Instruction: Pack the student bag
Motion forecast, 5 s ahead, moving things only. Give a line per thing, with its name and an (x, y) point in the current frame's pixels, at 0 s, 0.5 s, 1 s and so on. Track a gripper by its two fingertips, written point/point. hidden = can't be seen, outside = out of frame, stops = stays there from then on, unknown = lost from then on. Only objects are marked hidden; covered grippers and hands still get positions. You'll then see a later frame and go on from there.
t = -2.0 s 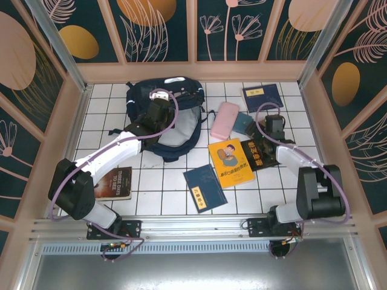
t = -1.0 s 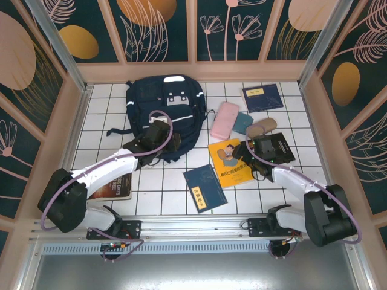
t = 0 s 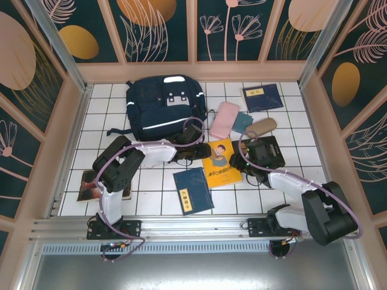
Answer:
blue notebook with yellow label: (193, 191) (194, 191) (194, 191) (193, 191) (190, 189) (183, 184) (180, 182) (181, 181) (182, 178) (190, 180) (196, 177)
yellow book: (221, 163) (220, 163) (220, 163) (220, 163) (220, 161) (220, 156) (220, 153) stops
robot's left gripper: (200, 154)/(208, 153) (201, 153)/(209, 151) (176, 167)/(181, 167) (169, 183)/(176, 182) (171, 180)/(175, 179) (164, 164)/(169, 163) (165, 177)/(170, 176) (169, 176)/(170, 176) (173, 177)/(174, 176) (173, 178)/(175, 178) (169, 172)/(175, 170)
robot's right gripper: (232, 160)/(239, 163) (231, 158)/(239, 161) (225, 161)/(234, 162) (207, 189)/(215, 188) (201, 191)/(207, 190) (191, 180)/(198, 180) (189, 177)/(199, 178) (190, 174)/(198, 177) (183, 166)/(189, 167) (190, 171)/(196, 172) (202, 169)/(203, 169)

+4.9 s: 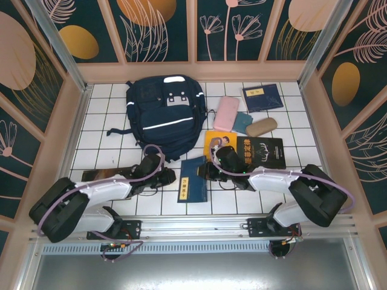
blue notebook with yellow label: (193, 179) (208, 169) (219, 163) (221, 164) (221, 164) (220, 164) (217, 157) (198, 132) (187, 122) (181, 119) (177, 118)
robot's left gripper: (171, 177)/(174, 176) (173, 137)/(182, 137) (186, 128)/(194, 131) (189, 130)/(196, 133) (191, 136)/(196, 140) (191, 135)/(191, 135) (189, 117)/(189, 118) (184, 108)/(185, 108) (186, 104)/(186, 104) stops
robot's right gripper: (198, 171)/(200, 172) (217, 153)/(218, 154) (228, 156)/(229, 157) (229, 155)/(229, 156) (228, 156)/(229, 157) (227, 156)/(228, 157) (224, 150)/(225, 150) (205, 124)/(206, 125) (197, 119)/(197, 120) (180, 106)/(182, 109) (183, 109)/(191, 119)

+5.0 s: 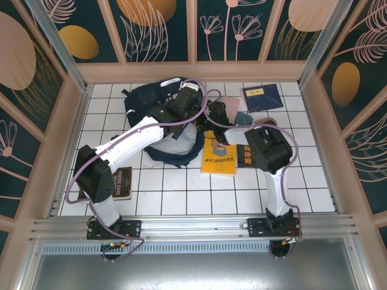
yellow book: (220, 153) (220, 153) (220, 153) (220, 153) (218, 151) (217, 151) (219, 148) (221, 146) (220, 138) (221, 129) (224, 131)
robot's left gripper: (185, 104)/(186, 104) (181, 106)/(181, 106) (176, 122)/(180, 123) (199, 144)/(208, 144) (200, 154)/(209, 153) (201, 154)/(208, 152) (206, 153)/(211, 151) (212, 151)/(214, 151) (211, 143)/(212, 142) (212, 135)/(213, 134) (210, 138)/(212, 137)
robot's right gripper: (183, 109)/(191, 120) (204, 124)/(214, 133) (220, 139)/(233, 147) (230, 154)/(238, 158) (227, 157)/(233, 159) (228, 157)/(230, 158) (229, 157)/(230, 157) (226, 155)/(232, 157) (224, 147)/(232, 153) (222, 138)/(226, 144) (226, 140)/(226, 141)

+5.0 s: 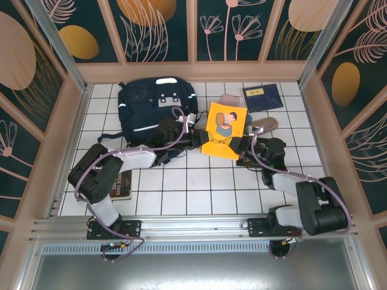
yellow book: (224, 131) (228, 140) (228, 140) (228, 140) (211, 139) (196, 136) (186, 129) (176, 121) (175, 122) hidden hidden
robot's left gripper: (210, 138)/(212, 137) (187, 127)/(194, 127) (177, 135)/(186, 137) (180, 138)/(184, 140) (183, 123)/(183, 123) (186, 110)/(186, 110) (184, 107)/(184, 107) (186, 109)/(186, 109) (187, 112)/(187, 112) (196, 121)/(207, 123) (214, 141)/(223, 140)
robot's right gripper: (226, 140)/(226, 141) (229, 147)/(230, 148) (229, 148)/(230, 149) (229, 148)/(230, 149) (217, 151)/(218, 152) (196, 135)/(197, 137) (173, 116)/(176, 120) (177, 120)/(182, 127) (202, 131)/(208, 138) (245, 134)/(256, 143) (277, 141)/(288, 157)

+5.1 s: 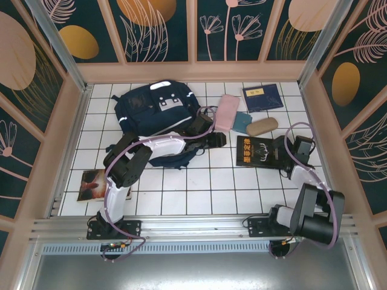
black book with orange title: (260, 152) (260, 152) (239, 150) (230, 152) (231, 150) (233, 149) (233, 149) (230, 148) (226, 148) (222, 147) (222, 145)
robot's left gripper: (214, 142)/(224, 141) (215, 145)/(224, 144) (215, 147)/(224, 146) (208, 140)/(218, 139) (203, 157)/(213, 153) (209, 156)/(218, 152) (209, 156)/(218, 152) (205, 151)/(215, 147) (204, 151)/(214, 148) (203, 152)/(213, 148) (205, 149)/(213, 145)
robot's right gripper: (279, 141)/(290, 158) (281, 139)/(290, 156) (251, 140)/(263, 153) (241, 154)/(253, 166) (243, 140)/(258, 151) (242, 136)/(259, 145) (240, 131)/(256, 139) (233, 150)/(246, 156) (234, 149)/(242, 151) (235, 147)/(236, 147) (236, 145)/(236, 146)

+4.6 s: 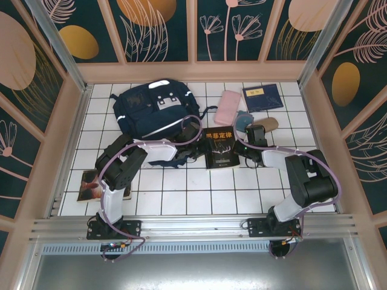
black book with orange title: (221, 147) (222, 145) (222, 143) (223, 141) (225, 133) (226, 130) (225, 132) (226, 131) (226, 130) (226, 133) (227, 135)
robot's left gripper: (204, 152)/(214, 147) (205, 148)/(213, 144) (212, 145)/(218, 141) (214, 145)/(216, 144) (218, 134)/(220, 133) (216, 132)/(217, 131) (215, 133)/(217, 133) (218, 130)/(219, 129) (215, 132)/(215, 131) (210, 132)/(215, 131) (183, 126)/(191, 128)
robot's right gripper: (235, 147)/(236, 147) (236, 145)/(236, 146) (235, 145)/(236, 145) (231, 148)/(240, 152) (233, 137)/(237, 144) (232, 134)/(233, 137) (232, 135)/(234, 140) (230, 133)/(232, 141) (229, 133)/(230, 138) (231, 138)/(231, 139) (232, 141)/(232, 142)

